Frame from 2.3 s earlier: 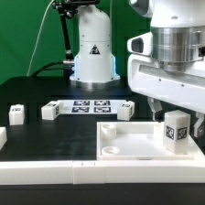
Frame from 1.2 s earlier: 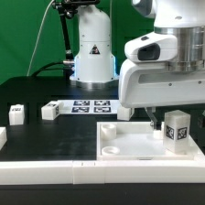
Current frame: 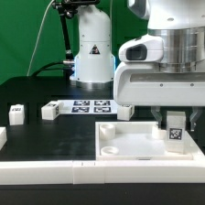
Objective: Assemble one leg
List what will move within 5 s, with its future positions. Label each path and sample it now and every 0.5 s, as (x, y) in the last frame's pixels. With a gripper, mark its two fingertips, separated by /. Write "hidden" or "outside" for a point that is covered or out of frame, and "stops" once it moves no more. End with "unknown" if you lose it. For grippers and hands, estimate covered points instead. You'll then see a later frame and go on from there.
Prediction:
gripper: (167, 129)/(185, 129) (167, 127)/(182, 132) (169, 127)/(180, 133) (163, 125)/(191, 135) (161, 128)/(200, 132) (160, 131)/(199, 129) (167, 131)/(191, 129) (168, 131)/(186, 130) (169, 130)/(185, 133) (171, 129)/(181, 134) (166, 126)/(190, 137)

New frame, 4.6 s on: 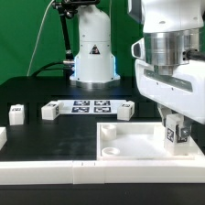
gripper: (172, 129)/(181, 134) (165, 126)/(192, 137) (164, 129)/(203, 133) (160, 132)/(199, 130) (170, 132)/(187, 130) (169, 131)/(187, 131) (169, 130)/(184, 133) (171, 129)/(182, 134) (160, 128)/(193, 136) (157, 130)/(196, 134) (155, 133)/(193, 131)

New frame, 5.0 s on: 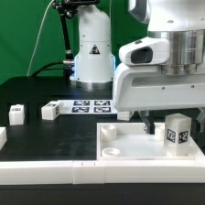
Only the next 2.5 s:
white tagged table leg: (178, 135) (175, 135) (173, 135) (168, 135) (160, 135) (162, 135)
white square tabletop: (143, 144) (142, 144) (141, 144) (137, 143) (130, 142) (131, 143)
gripper: (155, 133)/(193, 131) (162, 134)/(184, 131) (165, 133)/(182, 132) (162, 131)/(179, 133) (153, 129)/(169, 134) (145, 127)/(178, 137)

